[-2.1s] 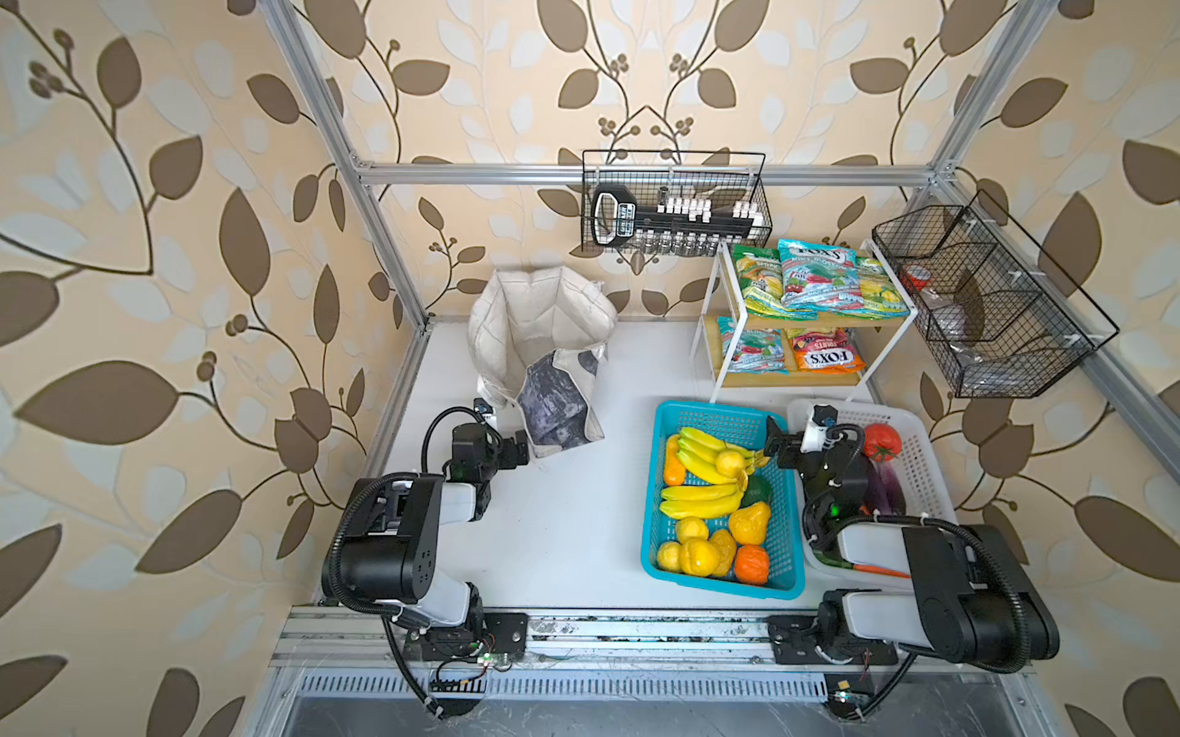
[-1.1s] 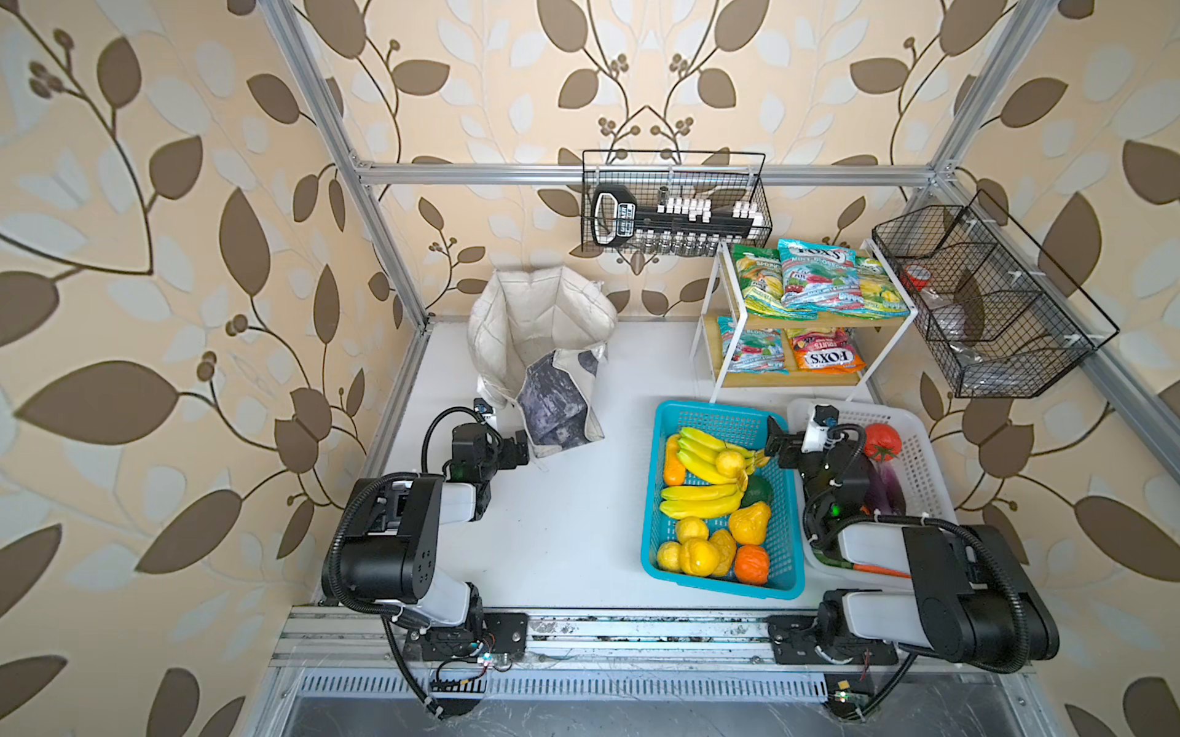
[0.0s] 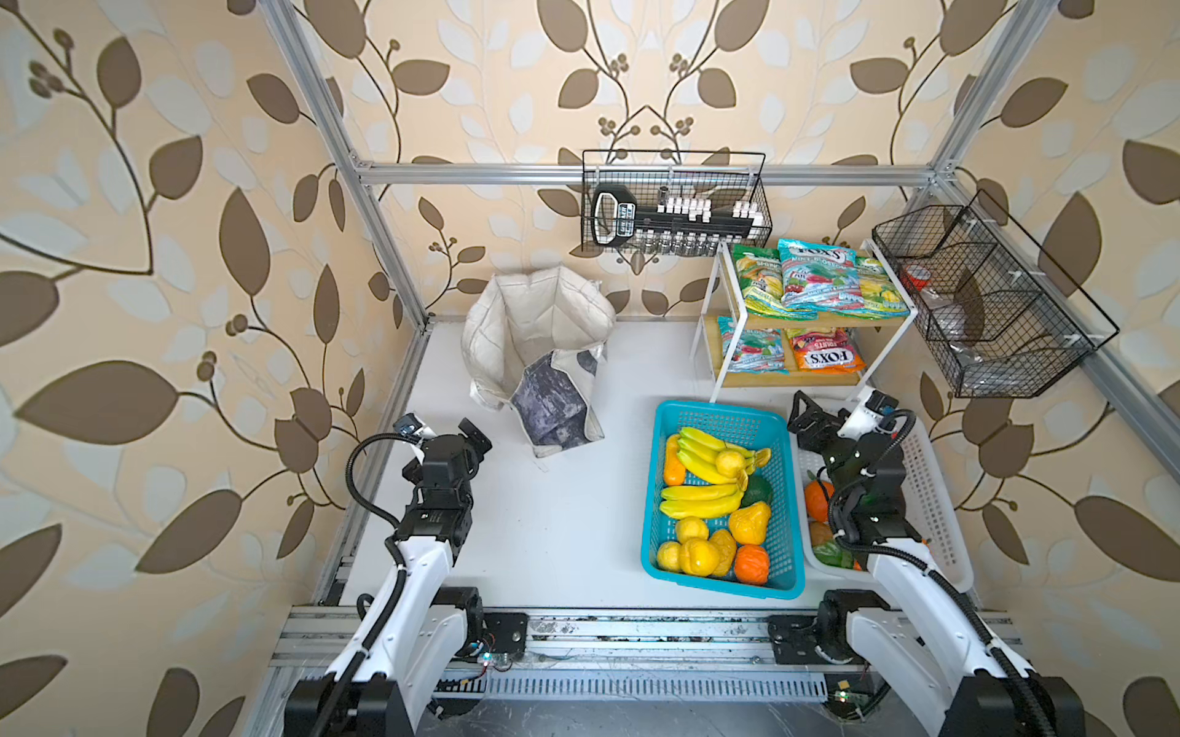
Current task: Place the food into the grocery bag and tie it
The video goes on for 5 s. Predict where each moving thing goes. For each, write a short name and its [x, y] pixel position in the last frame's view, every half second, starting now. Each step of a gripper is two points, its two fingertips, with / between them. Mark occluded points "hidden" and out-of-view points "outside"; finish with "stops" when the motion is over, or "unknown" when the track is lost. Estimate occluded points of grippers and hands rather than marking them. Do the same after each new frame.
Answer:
cream canvas grocery bag: [540, 357] [539, 357] [537, 357] [534, 361] [528, 370] [505, 412] [503, 428] stops
left gripper: [465, 420]/[489, 446] [527, 397]/[539, 420] [589, 373]/[589, 393] [623, 363]/[616, 382] [615, 373]/[607, 394] [574, 424]/[591, 439] [575, 448]/[599, 461] [563, 392]/[576, 412] [502, 330]/[501, 363] [452, 368]/[469, 398] [447, 379]/[467, 409]
right gripper: [798, 392]/[791, 427] [761, 400]/[767, 435] [725, 407]/[743, 443] [699, 411]/[725, 448] [690, 413]/[718, 449] [669, 418]/[700, 453] [654, 420]/[685, 453] [640, 405]/[670, 438] [610, 397]/[641, 428] [583, 409]/[611, 434] [574, 413]/[602, 436]

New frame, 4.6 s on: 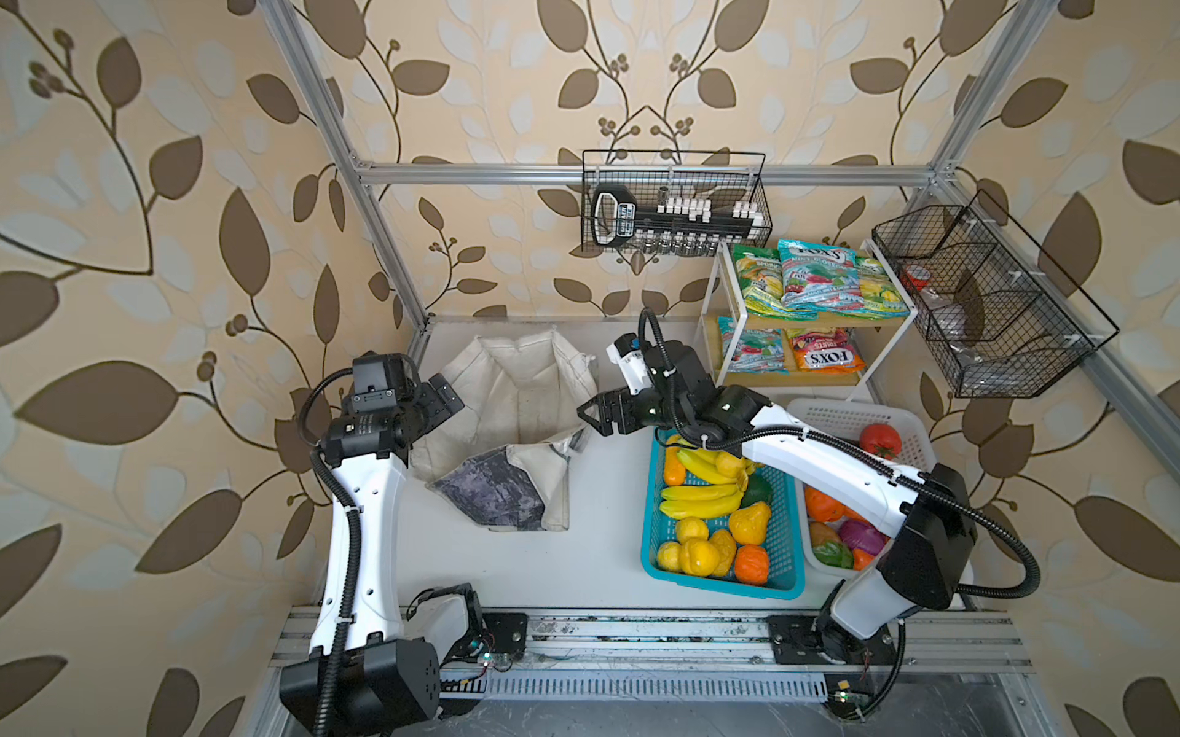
cream canvas grocery bag: [505, 431] [506, 431] [507, 431] [509, 431] [515, 429] [521, 426] [518, 426] [526, 421] [538, 422] [547, 425] [556, 429]
left gripper: [442, 376]/[463, 405] [448, 380]/[468, 410] [453, 384]/[474, 415] [444, 390]/[464, 420] [444, 412]/[463, 440] [448, 406]/[465, 432] [457, 376]/[472, 402] [459, 389]/[469, 404] [451, 395]/[457, 406] [452, 399]/[457, 410] [458, 403]/[460, 413]
right gripper: [577, 411]/[605, 435] [573, 414]/[602, 436] [569, 417]/[599, 438] [567, 416]/[597, 436] [569, 412]/[598, 432] [575, 409]/[605, 427] [579, 404]/[610, 422] [594, 404]/[618, 420] [631, 404]/[643, 414] [650, 403]/[658, 412] [662, 401]/[669, 411]

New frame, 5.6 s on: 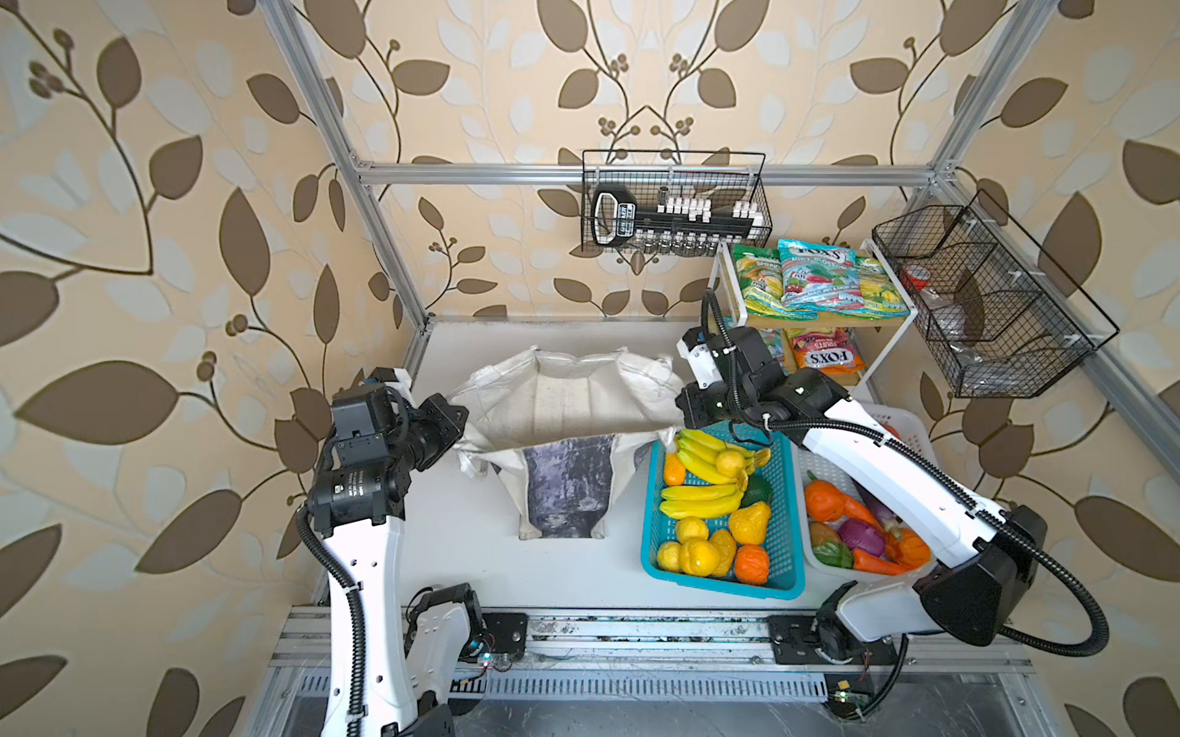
left gripper: [465, 407]/[465, 416] [478, 407]/[477, 416] [491, 407]/[490, 416] [496, 407]/[494, 416] [496, 413]/[494, 421] stops
right gripper: [677, 400]/[682, 409] [660, 401]/[671, 419] [643, 401]/[660, 429] [715, 399]/[738, 437] [737, 448]/[758, 486] [713, 513]/[736, 544] [690, 546]/[712, 573] stops

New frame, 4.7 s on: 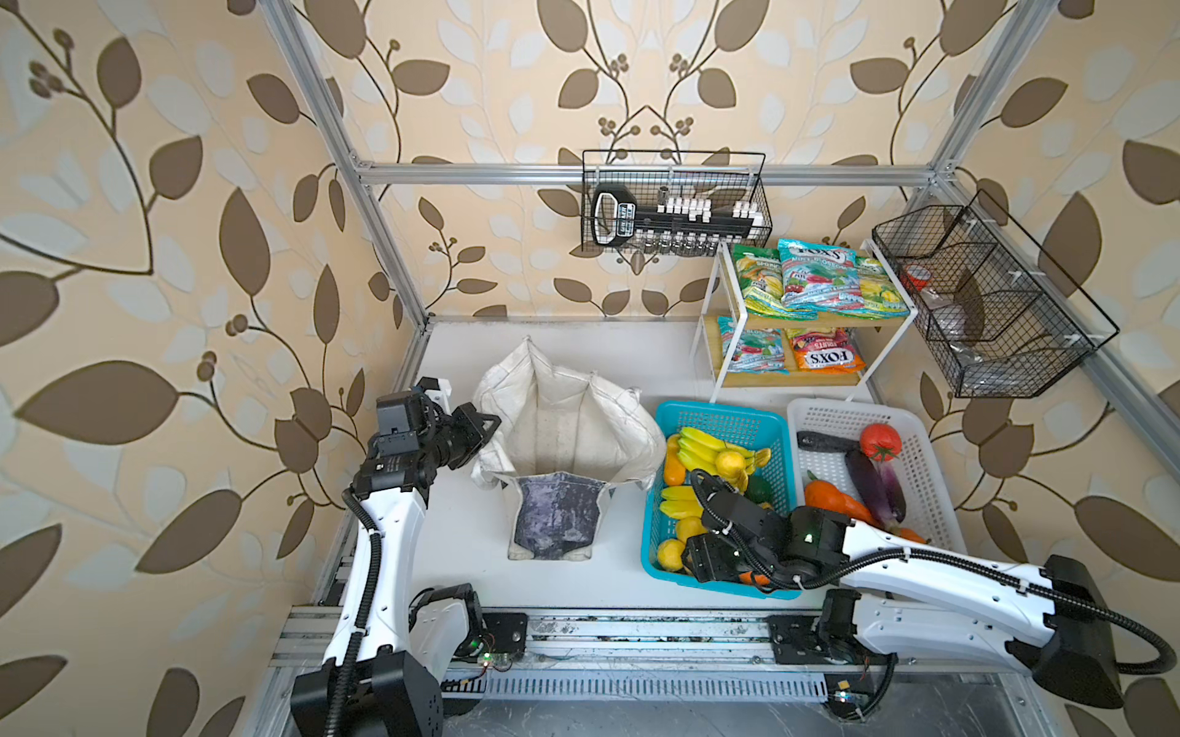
round yellow fruit: [701, 560] [704, 551] [713, 514] [676, 440] [566, 414] [559, 434] hidden hidden hidden [566, 444] [564, 439]
left gripper: [500, 416]/[498, 424] [500, 416]/[498, 424] [501, 416]/[499, 424] [503, 416]/[501, 424] [509, 411]/[507, 419] [519, 404]/[517, 411] [520, 402]/[519, 409] [514, 405]/[512, 413] stops
right gripper: [682, 555]/[701, 580] [687, 546]/[707, 572] [695, 509]/[713, 536] [662, 441]/[684, 469] [555, 418]/[577, 437] [545, 435]/[564, 453] [551, 444]/[566, 463] [549, 446]/[564, 467] [542, 437]/[558, 465] [552, 405]/[570, 436] [653, 414]/[675, 456]

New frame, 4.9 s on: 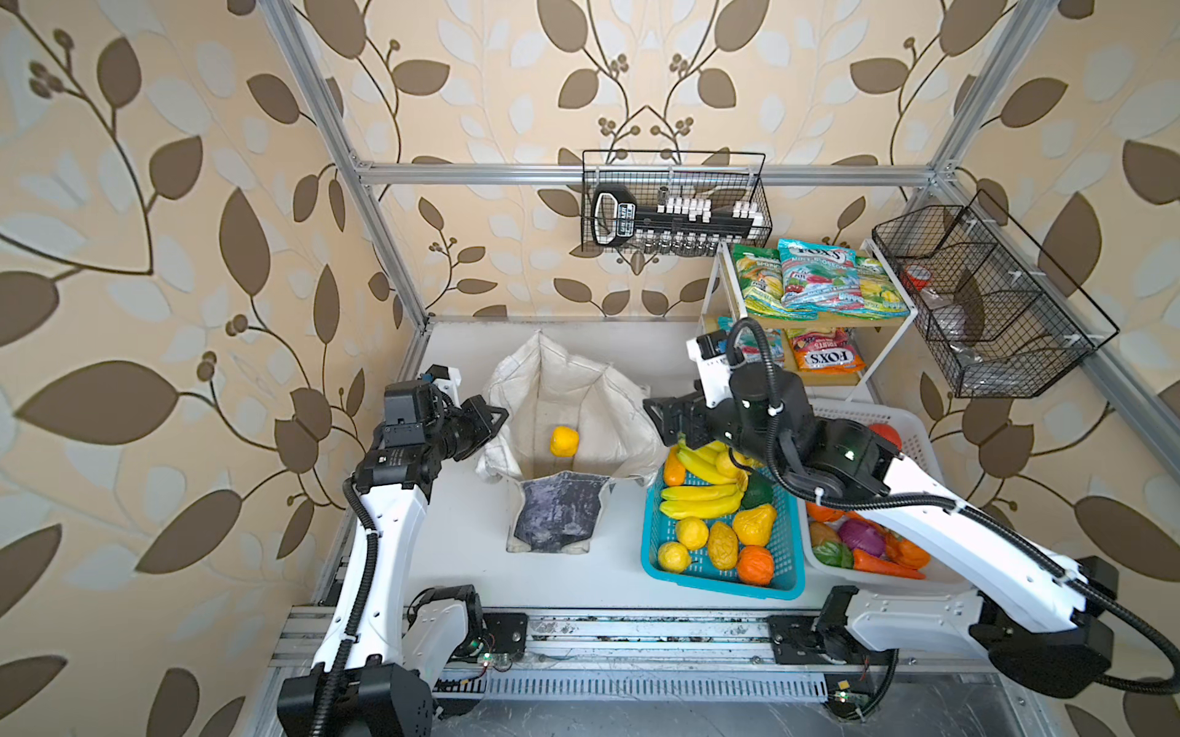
yellow pear: [754, 525] [754, 525] hidden hidden hidden hidden hidden hidden [748, 496] [743, 469] [683, 434]
orange: [756, 566] [756, 566] [756, 566] [757, 566] [760, 567] [760, 567] [760, 567] [761, 563] [758, 553] [759, 544] [760, 540]
right gripper: [643, 402]/[666, 444] [716, 494]/[733, 530] [732, 527]/[745, 558] [728, 524]/[741, 554] [725, 520]/[740, 551] [727, 520]/[741, 550] [727, 520]/[740, 549] [731, 518]/[744, 545] [730, 501]/[747, 531] [721, 472]/[740, 507] [661, 440]/[683, 472]

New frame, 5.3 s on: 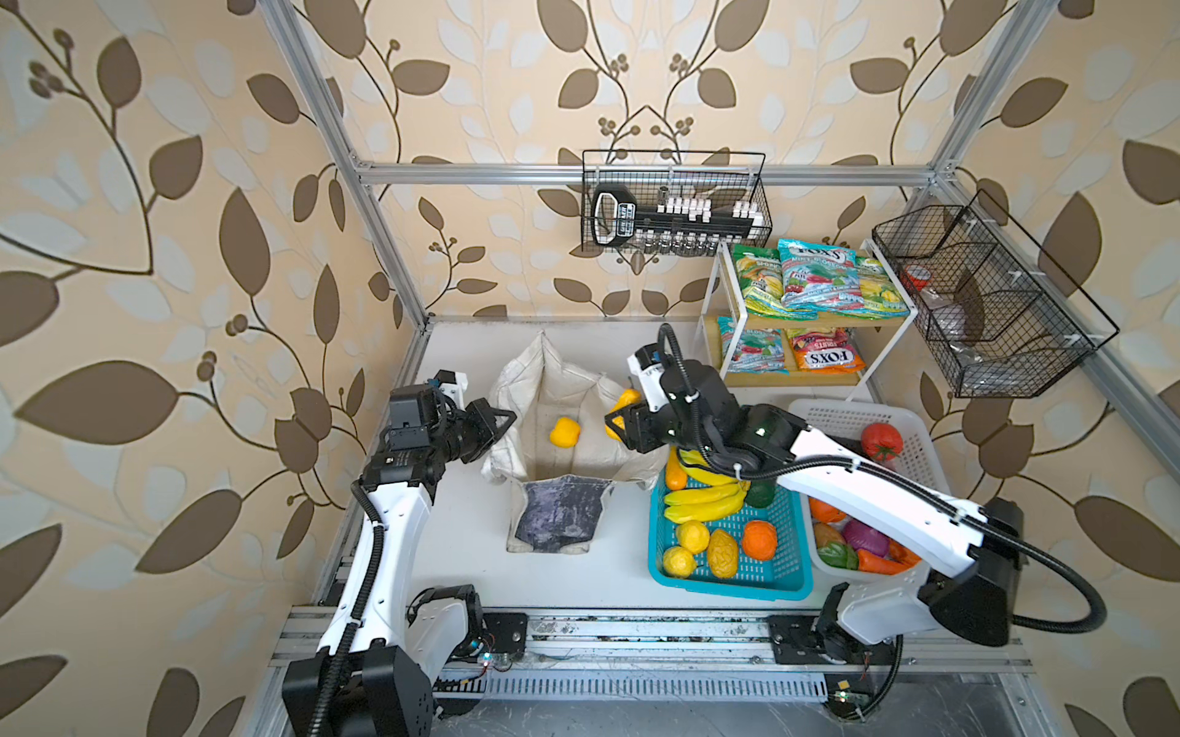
cream canvas grocery bag: [566, 440] [566, 440] [566, 440] [566, 440] [566, 440] [566, 440] [566, 440] [566, 440] [568, 416] stops
yellow pear: [625, 409] [584, 439] [558, 461] [556, 468] [555, 468] [555, 468] [555, 468] [555, 468] [564, 442] stops
left gripper: [516, 413]/[514, 420] [517, 413]/[516, 420] [519, 413]/[517, 420] [520, 413]/[518, 420] [520, 413]/[518, 420] [520, 413]/[518, 420] [518, 413]/[516, 420] [516, 413]/[514, 420] [492, 394]/[490, 402] [494, 395]/[492, 402] [503, 400]/[501, 407]
right gripper: [605, 420]/[629, 446] [568, 443]/[587, 464] [545, 459]/[562, 477] [543, 465]/[562, 482] [539, 463]/[561, 483] [545, 448]/[565, 475] [590, 442]/[609, 466] [634, 435]/[653, 457] [656, 398]/[663, 412] [649, 392]/[657, 404] [636, 394]/[645, 405]

